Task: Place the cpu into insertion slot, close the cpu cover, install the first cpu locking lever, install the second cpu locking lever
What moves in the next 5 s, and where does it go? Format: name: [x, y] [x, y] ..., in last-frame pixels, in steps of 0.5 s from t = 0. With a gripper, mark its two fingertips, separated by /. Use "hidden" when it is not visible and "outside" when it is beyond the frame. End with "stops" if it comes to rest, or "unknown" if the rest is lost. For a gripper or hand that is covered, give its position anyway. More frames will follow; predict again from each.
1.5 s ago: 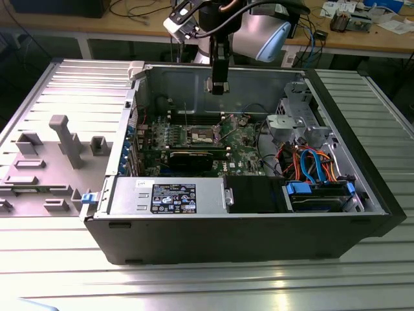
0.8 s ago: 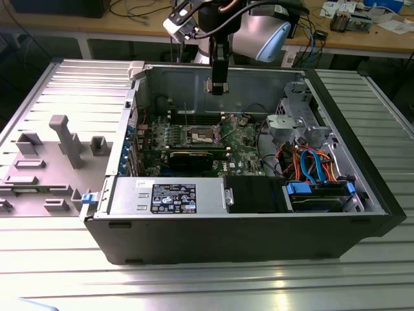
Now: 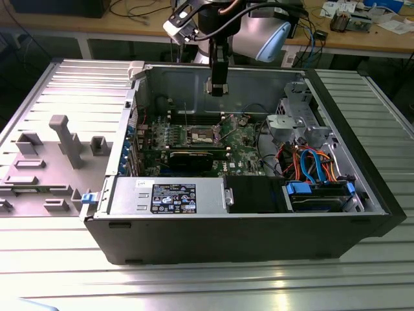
square silver CPU: [217, 87] [216, 89] [216, 90] [216, 91] [216, 92] [215, 93] [215, 94] [215, 94] [215, 96] [214, 98] [213, 102]
gripper: [216, 102]/[215, 89] [215, 103]/[214, 90] [215, 103]/[214, 90] [215, 104]/[214, 91] [215, 106]/[214, 92] [215, 106]/[214, 93] [215, 107]/[214, 94] [215, 107]/[214, 94] [214, 108]/[213, 95] [213, 111]/[212, 98] [213, 114]/[212, 101]

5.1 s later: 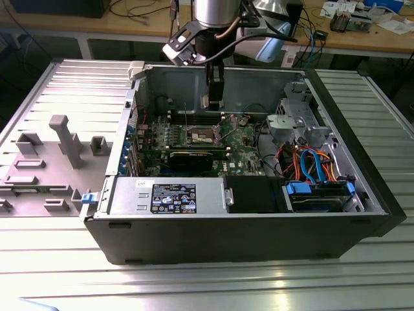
square silver CPU: [213, 102] [213, 105] [213, 108] [212, 112] [212, 114] [211, 116] stops
gripper: [213, 115]/[211, 102] [212, 117]/[211, 104] [212, 121]/[211, 108] [212, 125]/[211, 112] [211, 126]/[210, 113] stops

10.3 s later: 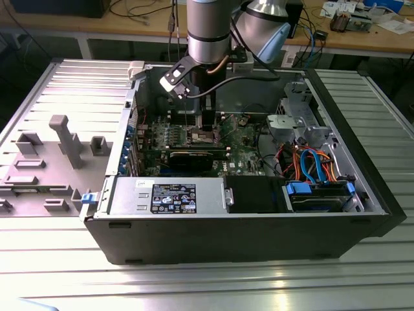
square silver CPU: [207, 122] [206, 123] [205, 123] [204, 123] [204, 123] [204, 123] [204, 123] [204, 124] [203, 126] [203, 130] [203, 132]
gripper: [207, 133]/[206, 121] [206, 134]/[206, 121] [206, 134]/[206, 121] [206, 134]/[205, 121] [204, 134]/[203, 121] [204, 134]/[203, 121] [204, 134]/[203, 121] [204, 135]/[203, 122] [203, 136]/[202, 124] [203, 140]/[202, 127] [203, 141]/[202, 129]

